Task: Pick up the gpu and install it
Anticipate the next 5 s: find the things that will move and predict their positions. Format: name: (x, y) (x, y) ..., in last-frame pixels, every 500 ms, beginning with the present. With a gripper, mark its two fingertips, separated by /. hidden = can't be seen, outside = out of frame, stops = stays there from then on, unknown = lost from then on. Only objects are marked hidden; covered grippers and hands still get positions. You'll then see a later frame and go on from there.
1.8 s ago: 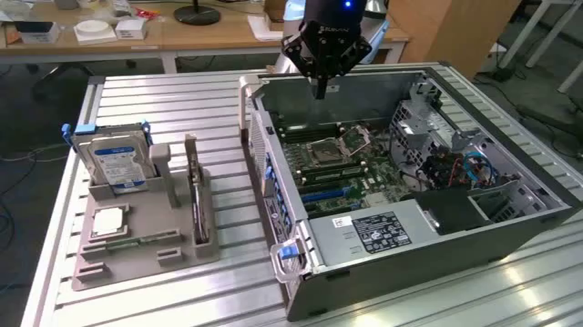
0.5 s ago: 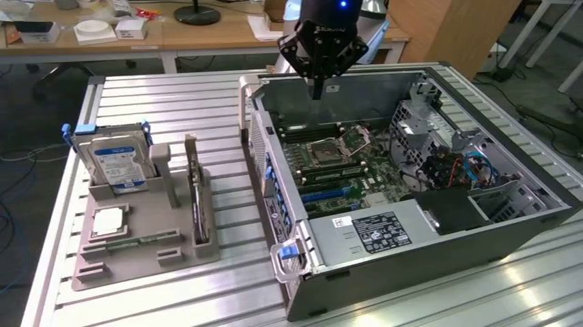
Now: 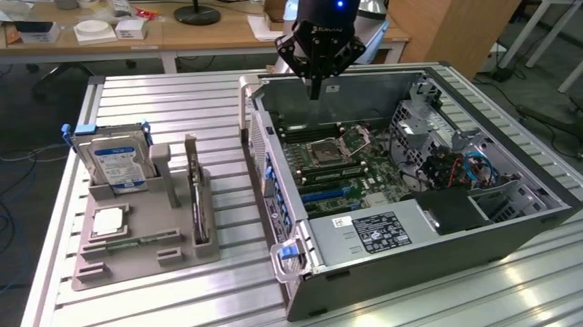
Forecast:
gripper: (311, 99)/(311, 99) (308, 99)/(308, 99) (306, 99)/(305, 99) (303, 99)/(303, 99) (301, 100)/(300, 100) (298, 100)/(298, 100) (295, 100)/(295, 100) (292, 100)/(292, 100) (290, 100)/(289, 100) (287, 101)/(287, 101) (284, 101)/(284, 101)

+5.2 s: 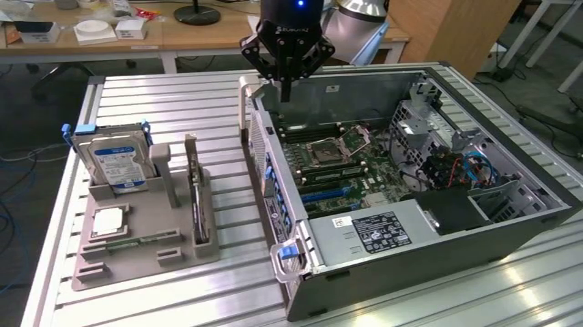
gripper: (283, 101)/(283, 101) (280, 101)/(280, 101) (277, 102)/(277, 102) (274, 102)/(274, 102) (271, 102)/(271, 102) (268, 103)/(268, 103) (265, 103)/(265, 103) (262, 103)/(262, 103) (259, 103)/(259, 103) (256, 104)/(256, 104) (252, 104)/(252, 104)

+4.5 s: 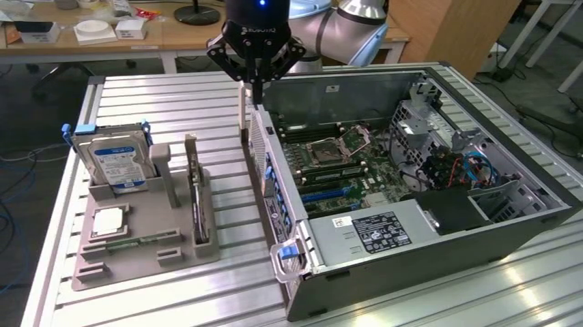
gripper: (256, 104)/(256, 104) (252, 104)/(252, 104) (248, 104)/(248, 104) (245, 105)/(245, 105) (241, 105)/(241, 105) (238, 105)/(238, 105) (234, 106)/(234, 106) (231, 106)/(231, 106) (228, 106)/(228, 106) (224, 107)/(224, 107) (220, 107)/(220, 107)

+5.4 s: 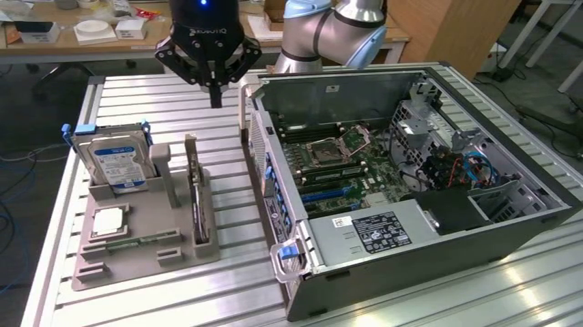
gripper: (216, 108)/(216, 108) (211, 108)/(211, 108) (207, 109)/(206, 109) (201, 110)/(201, 110) (194, 110)/(194, 110) (188, 111)/(188, 111) (183, 111)/(183, 111) stops

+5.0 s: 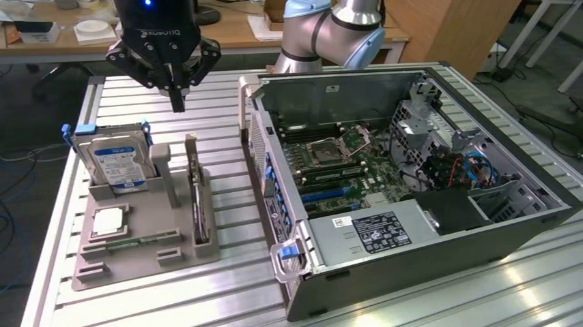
gripper: (180, 112)/(179, 112) (187, 111)/(172, 112) (193, 111)/(165, 113) (194, 110)/(162, 114) (194, 112)/(162, 115) (194, 114)/(162, 118) (195, 115)/(162, 119) (194, 117)/(162, 121) (195, 119)/(162, 123) stops

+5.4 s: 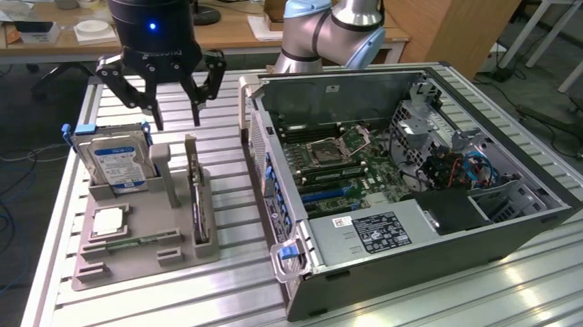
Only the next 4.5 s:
gripper: (195, 126)/(163, 130) (196, 129)/(163, 133) (196, 132)/(163, 136) (196, 133)/(163, 137) (197, 136)/(164, 140) (197, 138)/(165, 143) (198, 141)/(165, 145) (198, 143)/(166, 148) stops

